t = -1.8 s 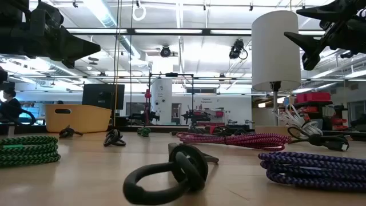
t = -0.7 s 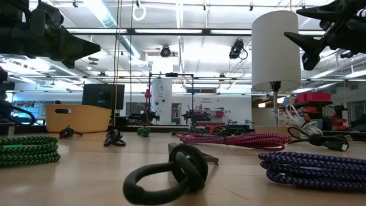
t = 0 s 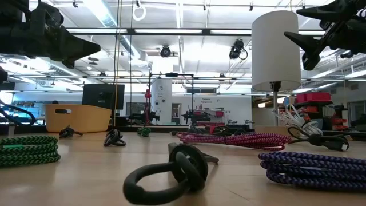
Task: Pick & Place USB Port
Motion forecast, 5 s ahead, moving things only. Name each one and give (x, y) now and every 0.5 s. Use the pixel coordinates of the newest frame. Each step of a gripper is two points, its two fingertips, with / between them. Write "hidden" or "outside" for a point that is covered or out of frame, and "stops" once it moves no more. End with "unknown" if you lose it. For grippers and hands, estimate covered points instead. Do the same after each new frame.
robot's left gripper: (101, 48)/(101, 48) (99, 25)/(98, 24) (98, 29)/(98, 27) (98, 32)/(98, 30) (100, 33)/(100, 32) (100, 31)/(100, 29) (100, 29)/(99, 27) (99, 26)/(99, 24) stops
robot's right gripper: (295, 14)/(284, 35) (293, 16)/(283, 36) (293, 10)/(285, 29) outside outside (212, 70)/(225, 81) (228, 112)/(241, 115) (237, 124)/(255, 126) (233, 132)/(252, 138) stops

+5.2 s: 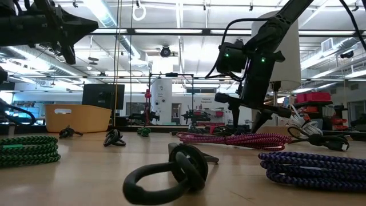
dark blue cable bundle: (240, 133) (240, 132) (278, 72) (333, 26) hidden hidden hidden hidden hidden hidden hidden
robot's left gripper: (99, 26)/(99, 25) (100, 29)/(100, 27) (100, 30)/(100, 29) (100, 31)/(100, 29) (100, 31)/(100, 29) (100, 32)/(100, 30) stops
robot's right gripper: (237, 139)/(251, 143) (242, 137)/(243, 137) (276, 68)/(276, 68) outside outside outside outside outside outside outside outside

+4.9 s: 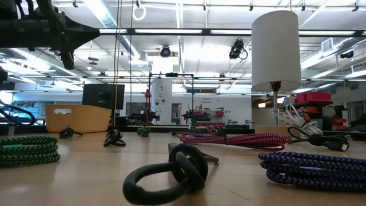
robot's left gripper: (101, 34)/(101, 32) (101, 34)/(101, 32) (101, 34)/(101, 33) (101, 34)/(101, 33) (101, 35)/(101, 33) (101, 35)/(101, 33) (94, 11)/(93, 9) outside outside outside outside
robot's right gripper: outside (336, 17)/(348, 32) (306, 72)/(321, 78) (304, 127)/(321, 133) (300, 136)/(316, 141) (314, 138)/(314, 139) outside outside outside outside outside

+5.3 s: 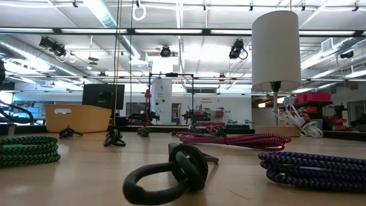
black USB cable: hidden hidden hidden (111, 36) (91, 64) (80, 88) (83, 97) hidden hidden hidden hidden
robot's left gripper: outside outside outside (113, 36)/(113, 36) (91, 74)/(91, 74) (87, 88)/(87, 88) (92, 98)/(93, 98) (91, 105)/(92, 105) (86, 104)/(94, 105) (106, 91)/(115, 87) (122, 98)/(134, 93)

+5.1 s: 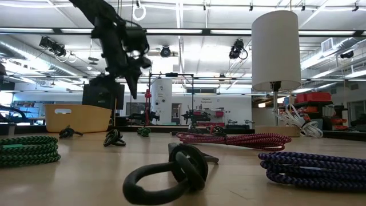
green braided cable bundle: (144, 132) (144, 132) (143, 132) (142, 130) (131, 50) hidden hidden hidden hidden hidden hidden
robot's left gripper: (124, 104)/(137, 99) (135, 124)/(148, 120) (136, 137)/(147, 135) (142, 133)/(144, 133) (159, 40)/(159, 39) outside outside outside outside outside outside

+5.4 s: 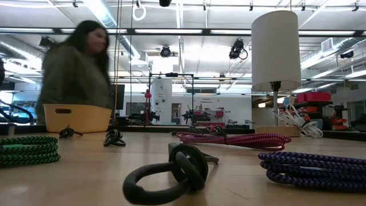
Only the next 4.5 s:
robot's right gripper: outside outside outside outside outside outside outside (245, 15)/(252, 25) (210, 59)/(216, 66) (204, 91)/(213, 98)

